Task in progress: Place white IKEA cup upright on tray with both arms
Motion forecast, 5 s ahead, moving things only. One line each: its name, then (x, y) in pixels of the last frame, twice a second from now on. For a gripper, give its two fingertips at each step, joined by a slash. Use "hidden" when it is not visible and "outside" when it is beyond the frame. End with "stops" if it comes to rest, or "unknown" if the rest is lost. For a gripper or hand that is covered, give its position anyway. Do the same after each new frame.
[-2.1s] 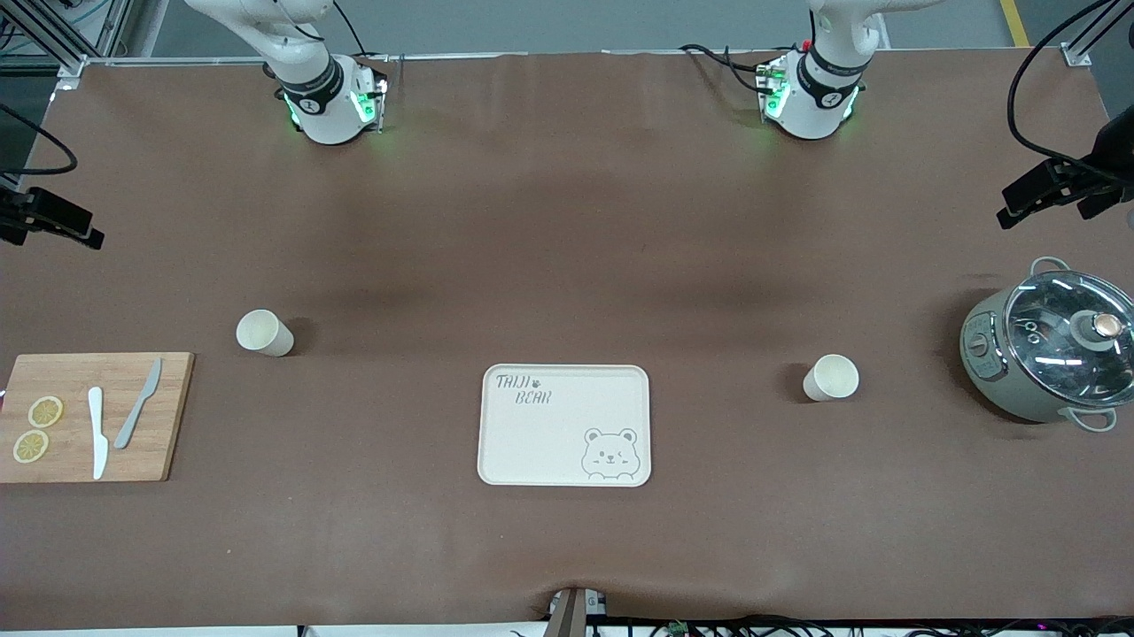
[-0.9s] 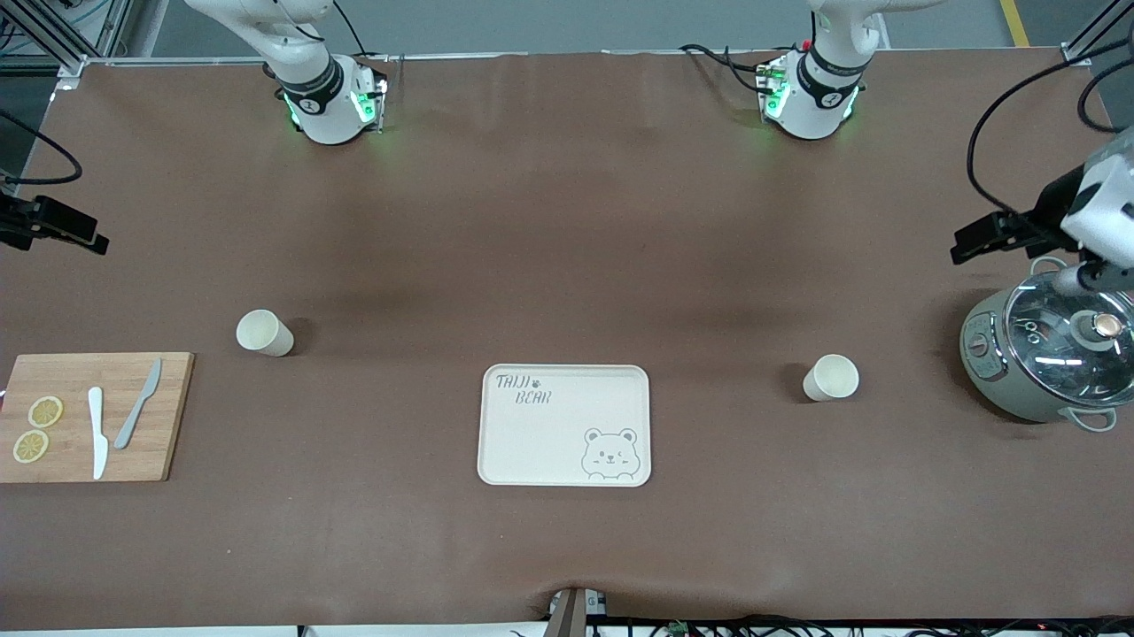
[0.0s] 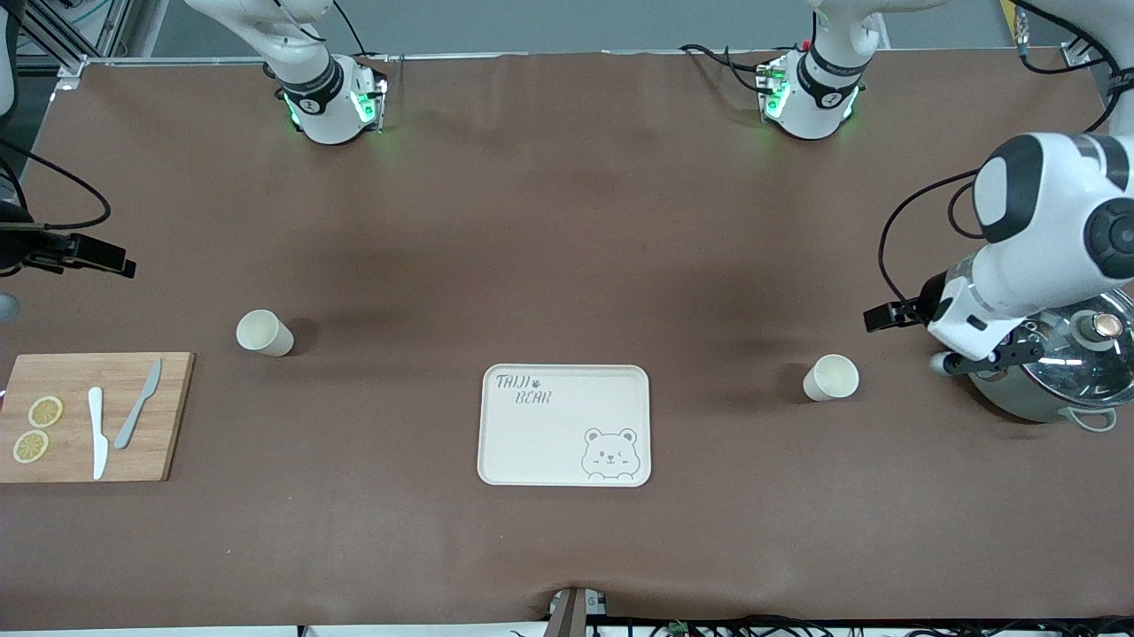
white cup: (831, 377) (831, 377) (831, 377) (829, 375) (827, 377) (758, 381) (689, 385) (635, 399) (624, 402) stops
robot's left gripper: (869, 327)/(923, 318) (838, 357)/(887, 348) (834, 365)/(880, 355) (833, 368)/(855, 363) (842, 375)/(845, 375) (786, 383)/(788, 382) (705, 375)/(708, 374) (642, 396)/(644, 395) (631, 397)/(637, 393) (624, 417)/(655, 394) (690, 433)/(732, 403)
robot's right gripper: (67, 268)/(132, 271) (90, 283)/(149, 289) (108, 290)/(163, 299) (143, 294)/(193, 307) (160, 302)/(206, 316) (190, 317)/(233, 329) (204, 314)/(245, 325) (229, 314)/(252, 320) (248, 320)/(249, 320) (244, 323)/(245, 324) (237, 332)/(239, 333)

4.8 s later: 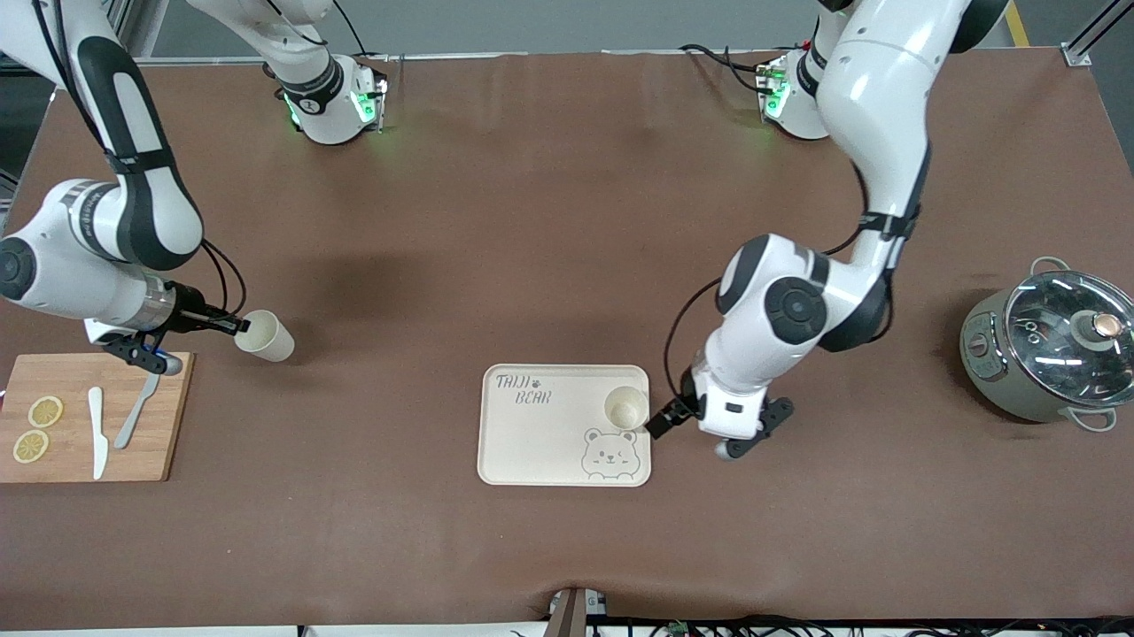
white cup: (264, 336) (275, 364) (363, 393) (446, 400) (474, 396) (495, 392) (508, 389) stops
robot's left gripper: (653, 431)/(691, 401) (751, 428)/(798, 400) (839, 399)/(892, 372) (919, 341)/(981, 318) (976, 294)/(1044, 274) (1000, 251)/(1075, 236) (993, 244)/(1068, 231) (985, 243)/(1061, 231) (989, 244)/(1064, 231) (992, 244)/(1068, 232) (983, 243)/(1060, 232)
robot's right gripper: (244, 325)/(245, 326) (250, 350)/(251, 350) (350, 376)/(351, 378) (438, 381)/(439, 383) (494, 372)/(495, 373) (507, 375)/(509, 379) (503, 367)/(509, 389) (481, 351)/(495, 400) (438, 374)/(451, 428) (356, 356)/(375, 411) (248, 322)/(283, 361)

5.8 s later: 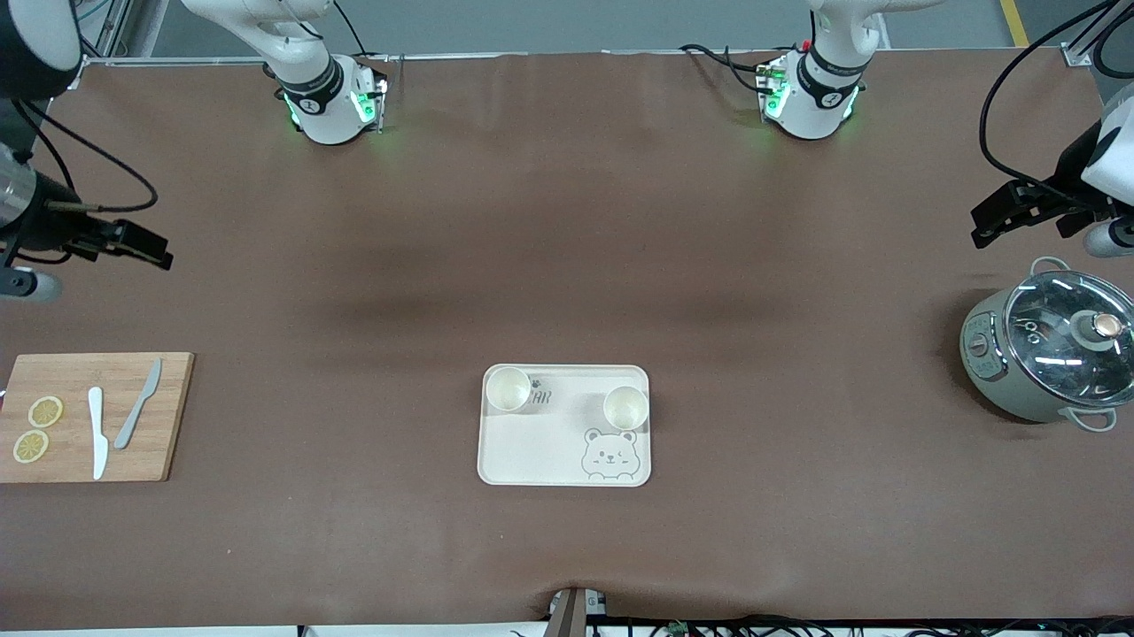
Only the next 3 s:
robot's left gripper: (978, 242)/(1056, 232) (979, 242)/(1057, 232) (989, 241)/(1067, 230) (975, 217)/(1054, 206) (962, 193)/(1039, 184) (969, 184)/(1047, 174) (972, 186)/(1050, 175)
robot's right gripper: (100, 258)/(167, 265) (92, 228)/(163, 233) (95, 242)/(166, 244) (87, 251)/(159, 252) (69, 245)/(141, 248) stops

